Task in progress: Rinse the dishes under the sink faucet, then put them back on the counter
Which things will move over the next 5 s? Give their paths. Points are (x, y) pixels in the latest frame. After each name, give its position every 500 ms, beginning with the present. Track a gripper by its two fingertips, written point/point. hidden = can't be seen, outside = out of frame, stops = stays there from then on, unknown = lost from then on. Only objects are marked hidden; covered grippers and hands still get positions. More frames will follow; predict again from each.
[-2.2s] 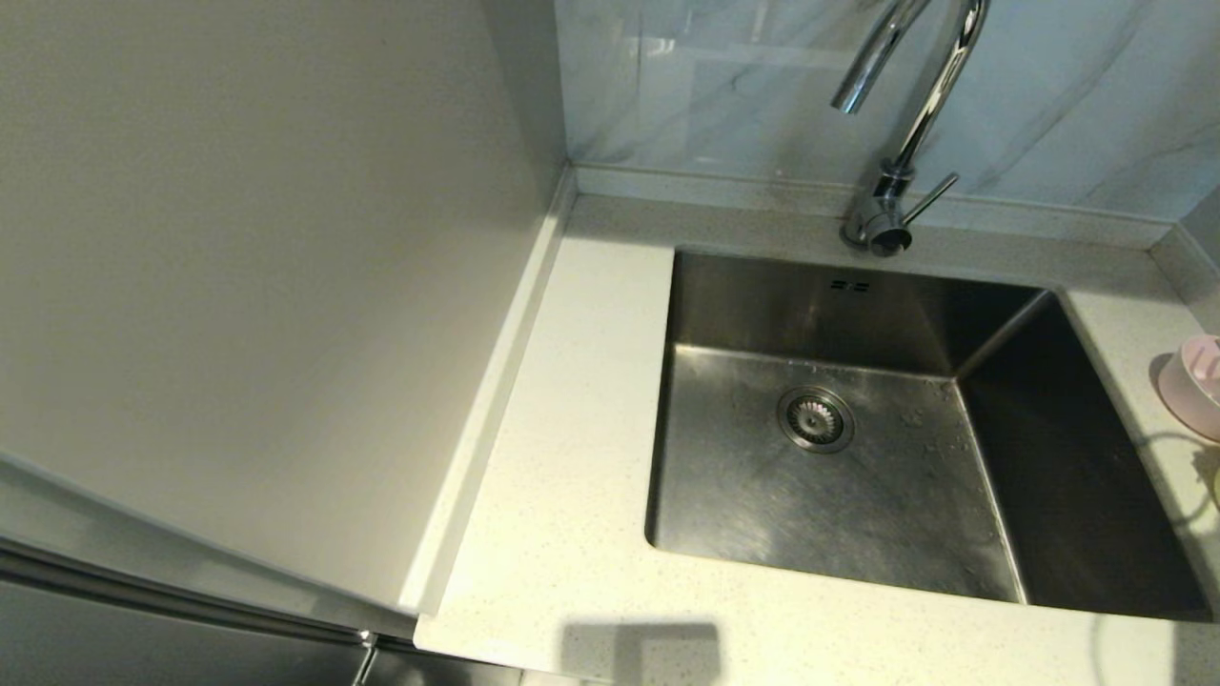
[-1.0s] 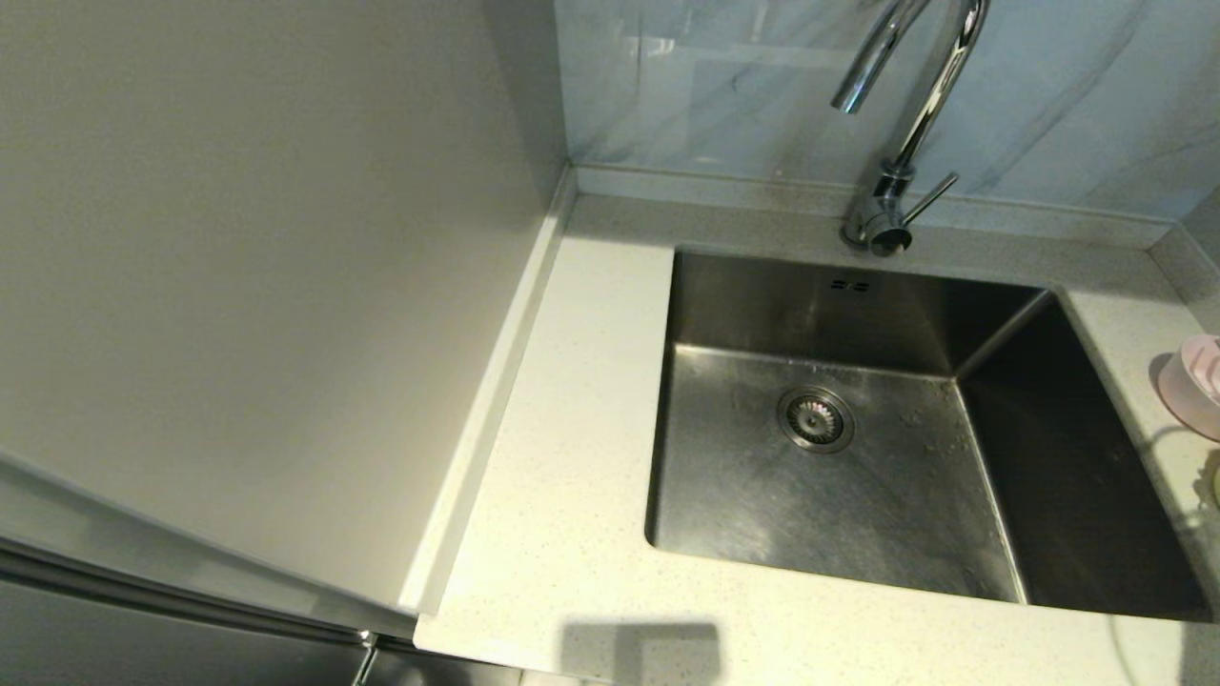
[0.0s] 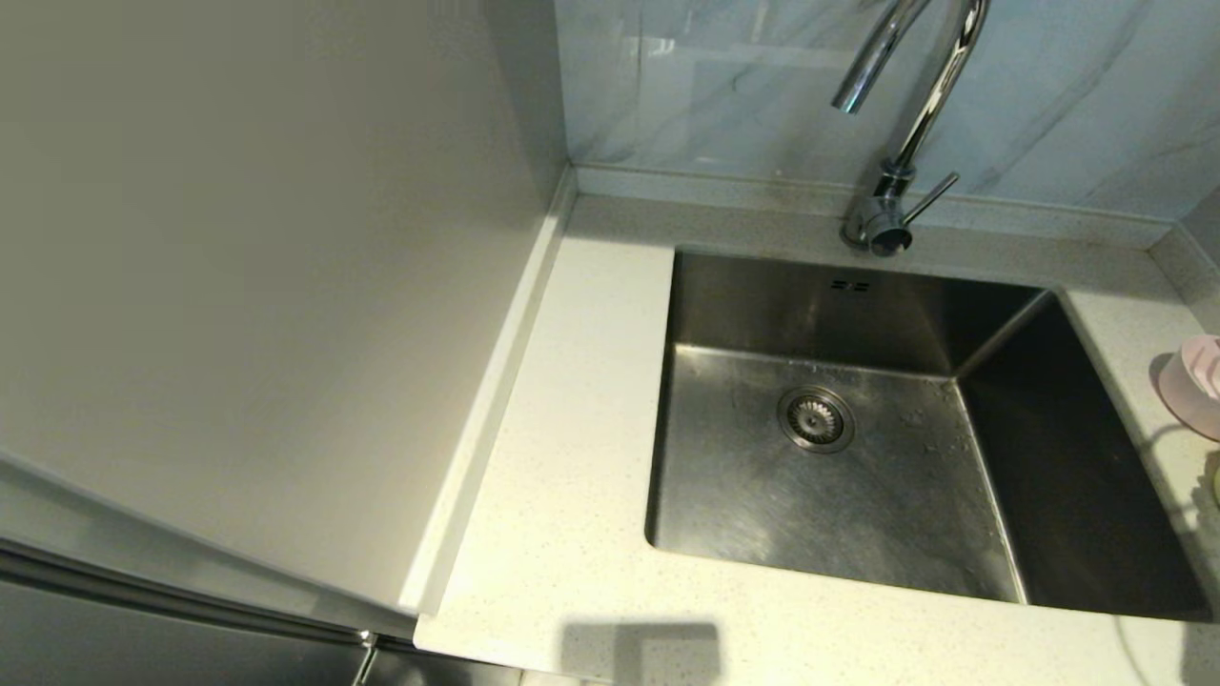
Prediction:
robot's right gripper: outside outside outside outside outside outside outside (1218, 444)/outside (1218, 438)/outside outside outside

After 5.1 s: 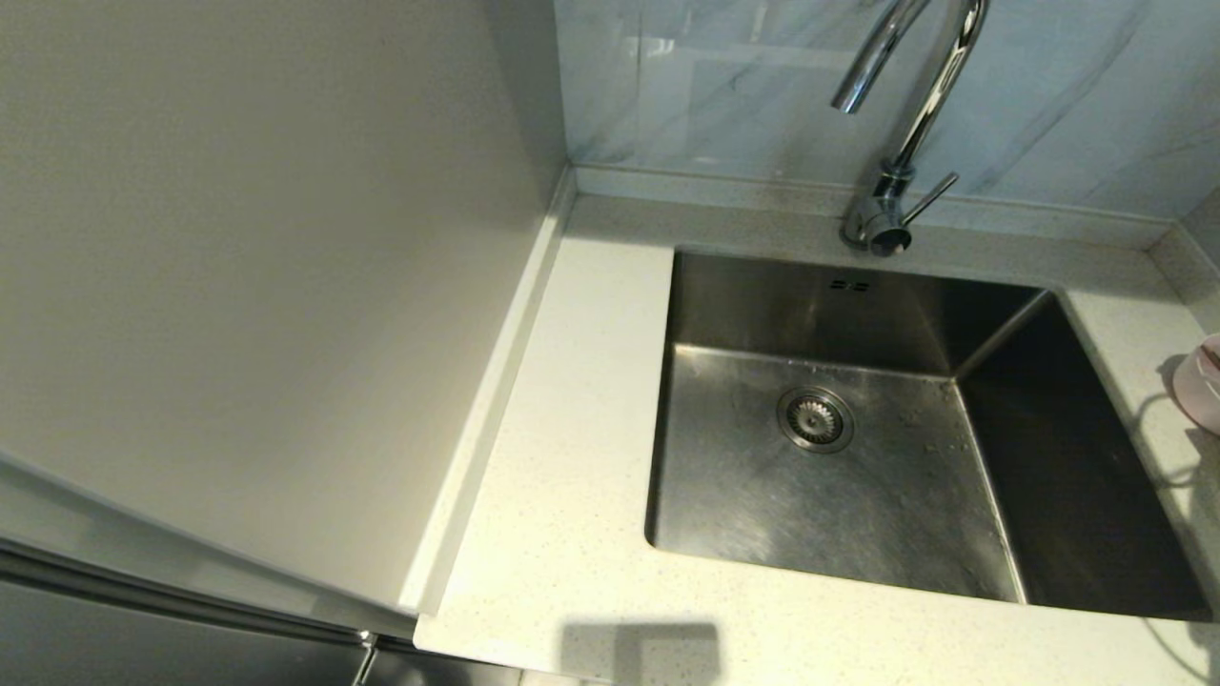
wooden chopstick: hidden hidden hidden hidden hidden (1200, 351) (1211, 356) (1161, 456) (1169, 473) (1142, 498) (1105, 487)
wooden chopstick: hidden hidden hidden hidden hidden (1206, 351) (1212, 347) (1170, 463) (1178, 480) (1151, 502) (1115, 491)
robot's right gripper: outside outside outside outside outside (1201, 384)/(1210, 384) outside (1142, 420)/(1152, 421) (1155, 458)/(1165, 456) (1145, 507)/(1155, 505) (1084, 466)/(1092, 463)

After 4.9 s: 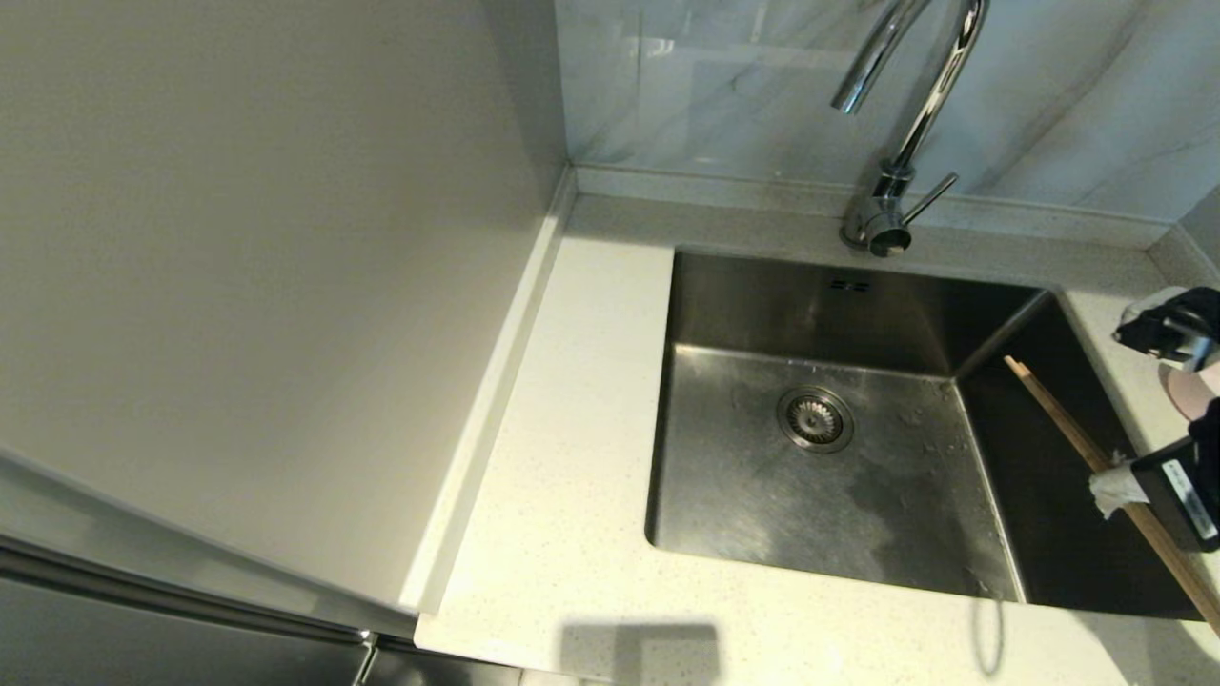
wooden chopstick: (1117, 492) (1028, 458) (940, 425) (946, 422) (939, 433) (935, 442) (935, 448) (935, 453) (926, 456) (901, 458) (868, 459)
wooden chopstick: (1127, 495) (1037, 463) (947, 431) (952, 427) (945, 437) (940, 446) (944, 449) (948, 451) (942, 452) (919, 454) (905, 455)
robot's right gripper: (1099, 477)/(1108, 473) (965, 417)/(972, 415) (923, 400)/(930, 398) (934, 401)/(941, 400) (927, 414)/(933, 413) (921, 424)/(926, 424) (911, 426)/(920, 425) (899, 421)/(947, 415) (903, 418)/(965, 408) (906, 405)/(975, 394) (961, 364)/(1049, 353)

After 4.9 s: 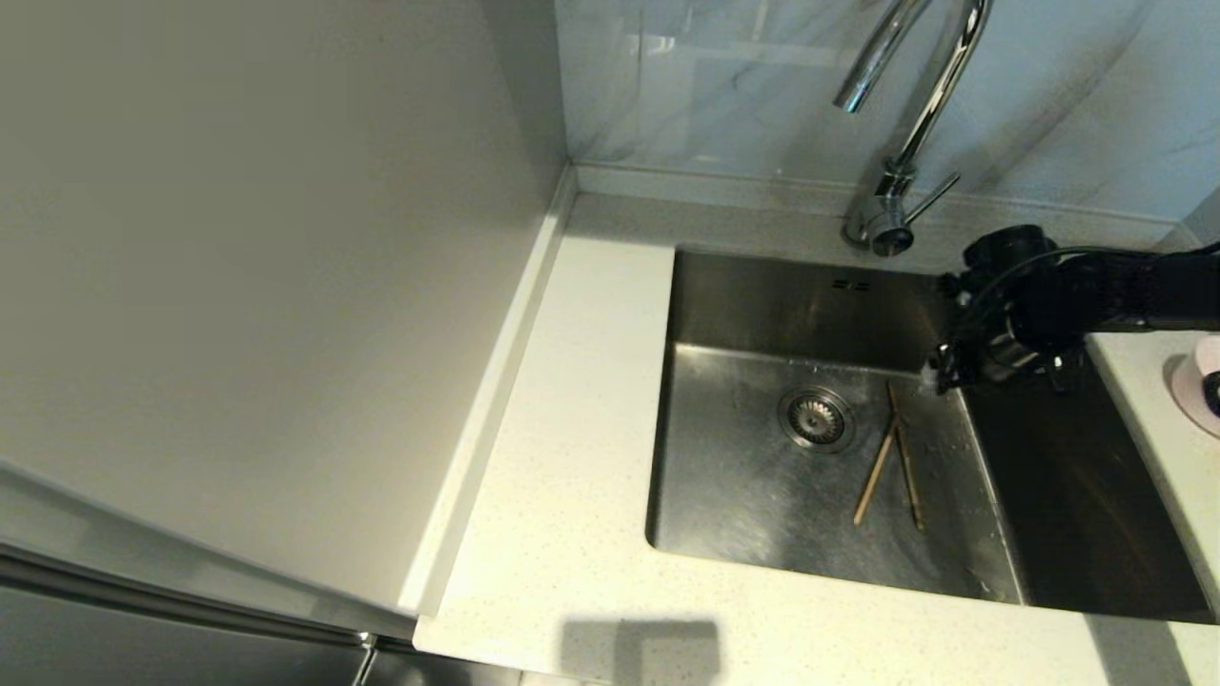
pink bowl: (1214, 387) (1214, 387) (1214, 387) (1214, 387) (1214, 387) (1214, 387) (1216, 388) (1217, 388) (1212, 377) (1202, 356) (1146, 352)
wooden chopstick: (879, 467) (845, 441) stops
robot's right gripper: (934, 380)/(1014, 369) (1122, 316)/outside (1217, 337)/outside outside (1197, 376)/outside (1169, 372)/outside (1166, 394)/outside (1188, 390)/outside (1218, 389)/outside (1172, 361)/(1175, 361) (1057, 344)/(1059, 344)

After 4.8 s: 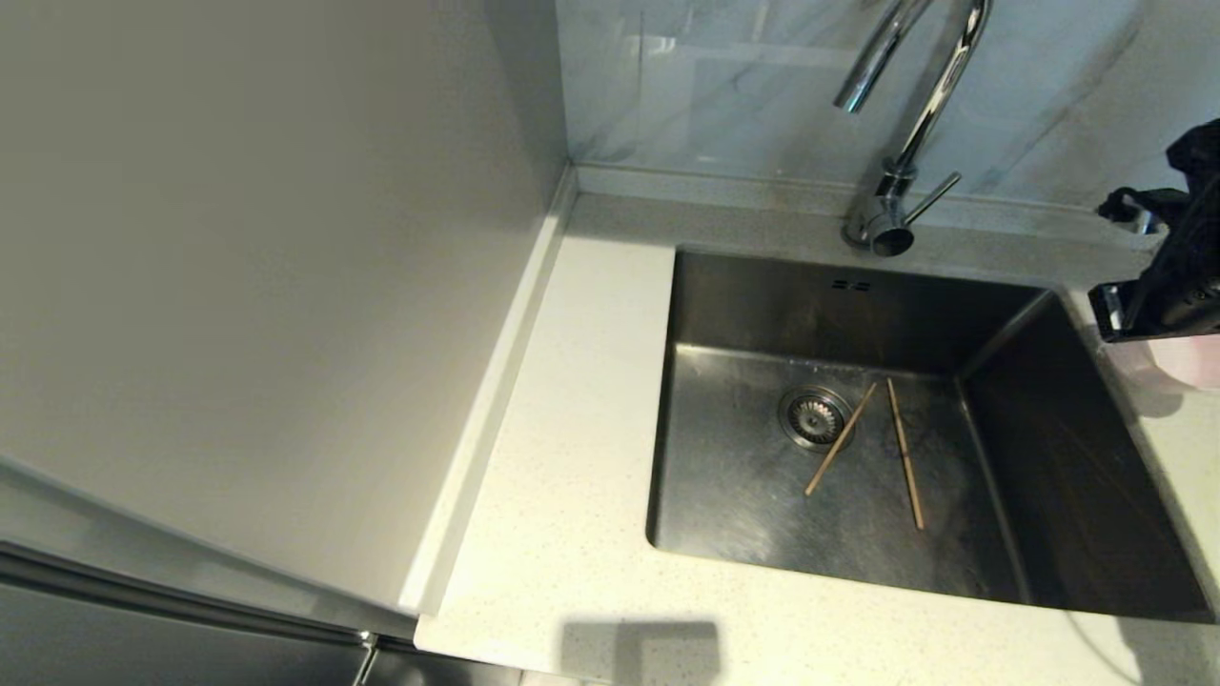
pink bowl: (1195, 343) (1073, 367) (951, 390) (865, 408) (854, 414) (842, 420) (835, 426) (844, 439) stops
robot's right gripper: (1111, 341)/(1113, 341) (976, 365)/(978, 365) (872, 410)/(874, 410) (795, 409)/(796, 409) (780, 435)/(782, 434) (787, 419)/(789, 419) (788, 425)/(789, 425) (791, 434)/(802, 432) (791, 422)/(842, 415) (992, 353)/(1094, 348) outside

